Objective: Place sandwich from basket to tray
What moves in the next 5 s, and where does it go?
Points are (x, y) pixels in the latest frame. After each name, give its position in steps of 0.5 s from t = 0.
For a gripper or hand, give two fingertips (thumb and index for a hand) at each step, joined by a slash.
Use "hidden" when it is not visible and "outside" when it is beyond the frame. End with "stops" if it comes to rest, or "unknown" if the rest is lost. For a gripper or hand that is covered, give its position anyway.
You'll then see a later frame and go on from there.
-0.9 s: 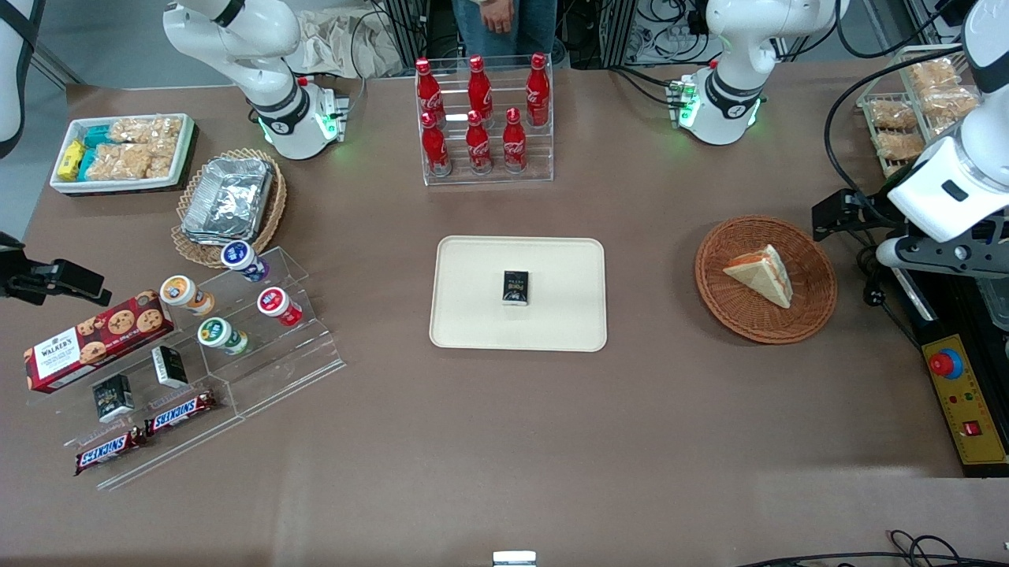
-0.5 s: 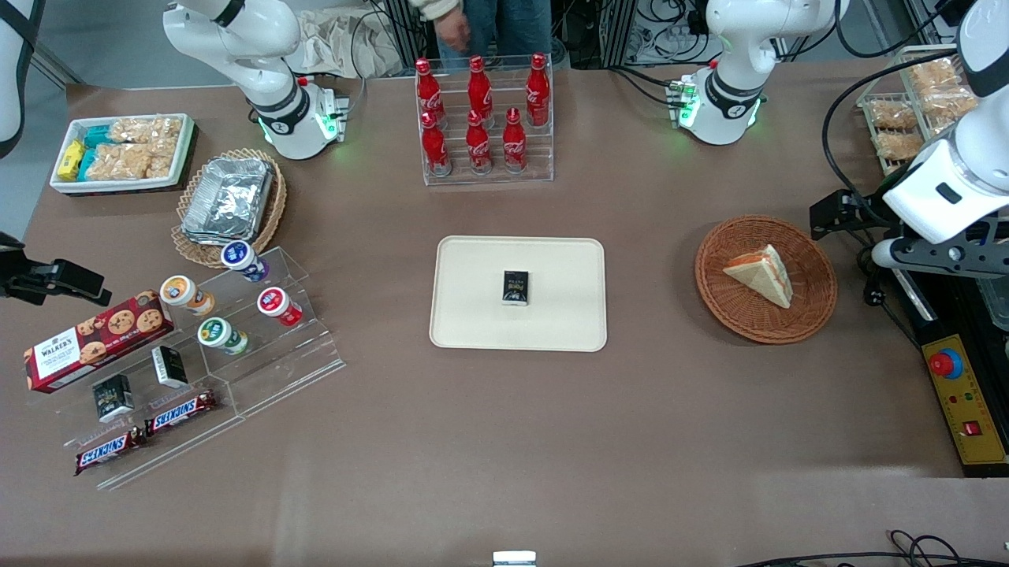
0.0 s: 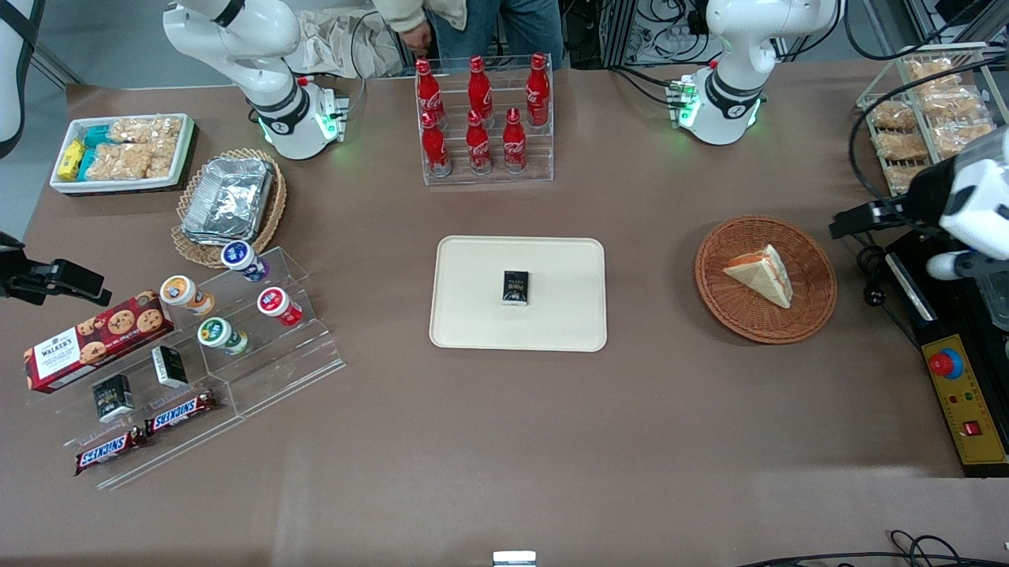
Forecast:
triangular sandwich: (761, 276) (761, 276) (761, 276) (761, 276) (761, 276) (761, 276) (761, 276) (761, 276) (766, 276) (773, 272) (730, 259)
person's hand: (429, 39)/(423, 52) (491, 35)/(485, 47) (488, 17)/(481, 29) (465, 32)/(458, 46) (437, 49)/(430, 63) (423, 53)/(415, 67) (422, 52)/(414, 66) (418, 52)/(413, 66) stops
gripper: (835, 233)/(890, 222) (869, 238)/(917, 206) (855, 237)/(893, 202) (836, 250)/(870, 212) (780, 277)/(805, 238) (765, 278)/(788, 242) (752, 271)/(774, 238) (745, 277)/(766, 246) (751, 275)/(760, 264) (778, 253)/(786, 246) (723, 233)/(733, 229)

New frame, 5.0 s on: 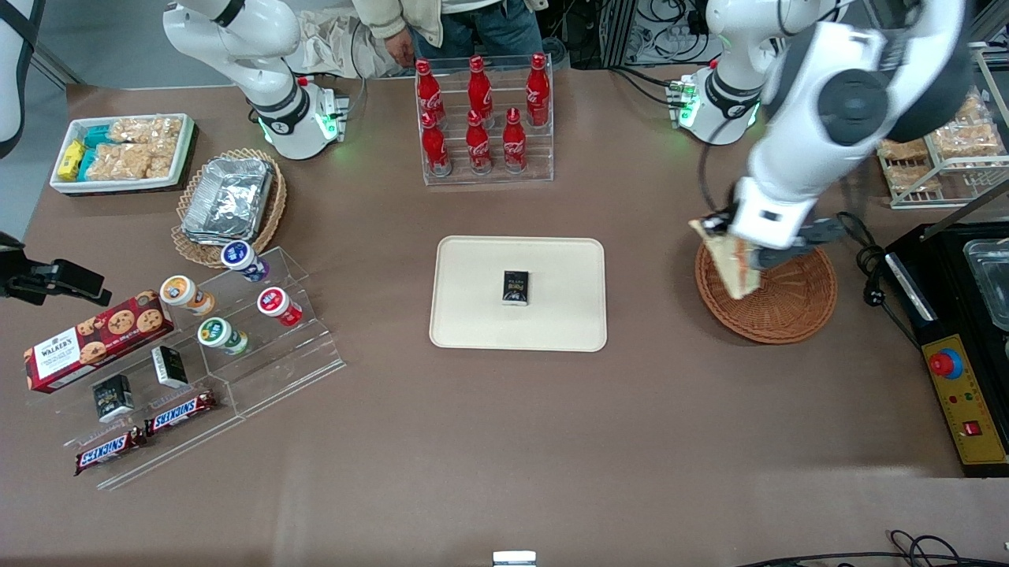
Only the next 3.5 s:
triangular sandwich: (728, 258) (656, 271) (598, 282) (586, 288) stops
gripper: (719, 233)/(730, 229) (625, 242)/(636, 240) (593, 255)/(603, 255) (581, 265)/(590, 265) (574, 268)/(598, 267) (589, 288)/(636, 280) (678, 273)/(735, 265) (789, 236)/(854, 234)

